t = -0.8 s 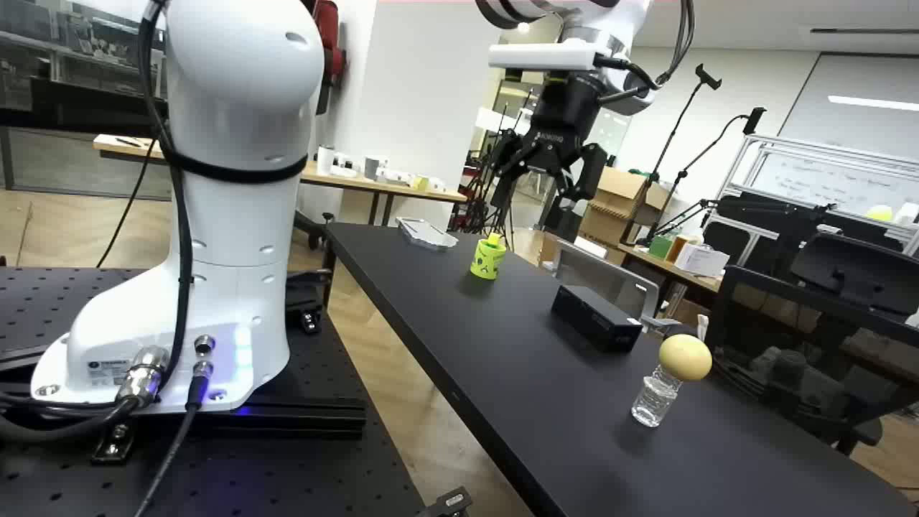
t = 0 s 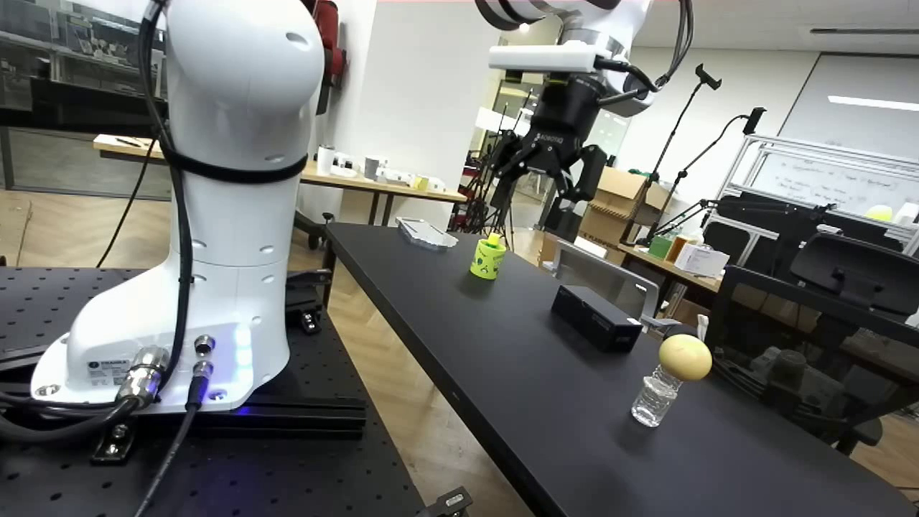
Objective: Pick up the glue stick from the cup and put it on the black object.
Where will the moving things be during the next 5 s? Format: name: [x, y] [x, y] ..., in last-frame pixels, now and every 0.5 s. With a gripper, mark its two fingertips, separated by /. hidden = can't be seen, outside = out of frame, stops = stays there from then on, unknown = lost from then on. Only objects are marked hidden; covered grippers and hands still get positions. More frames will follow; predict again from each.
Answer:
black robot gripper: [497, 205]/[564, 228] [500, 202]/[559, 221] [504, 200]/[554, 214] [490, 190]/[535, 202] [488, 191]/[530, 202] [489, 195]/[528, 205] [490, 198]/[527, 208] [491, 199]/[528, 209] [496, 211]/[530, 221] [487, 214]/[518, 223] [485, 220]/[513, 228]

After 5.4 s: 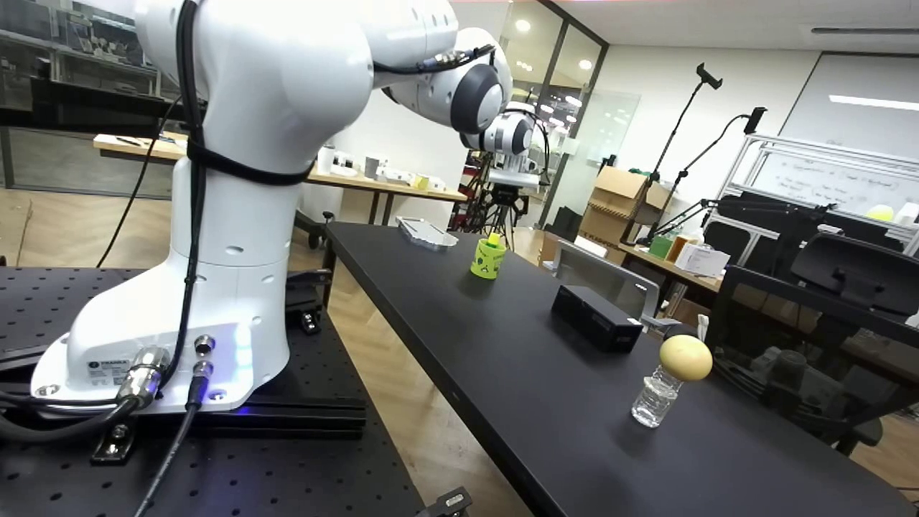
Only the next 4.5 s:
green and yellow glue stick: [488, 254] [488, 254] [489, 253] [497, 242] [529, 219] [582, 241] [612, 264] [618, 279] stops
black robot gripper: [484, 227]/[511, 234] [486, 232]/[507, 237] [488, 235]/[503, 239] [495, 223]/[510, 227] [526, 200]/[542, 205] [579, 222]/[596, 228] [610, 244]/[627, 250] [616, 260]/[633, 265] [616, 266]/[633, 271] [610, 264]/[637, 273]

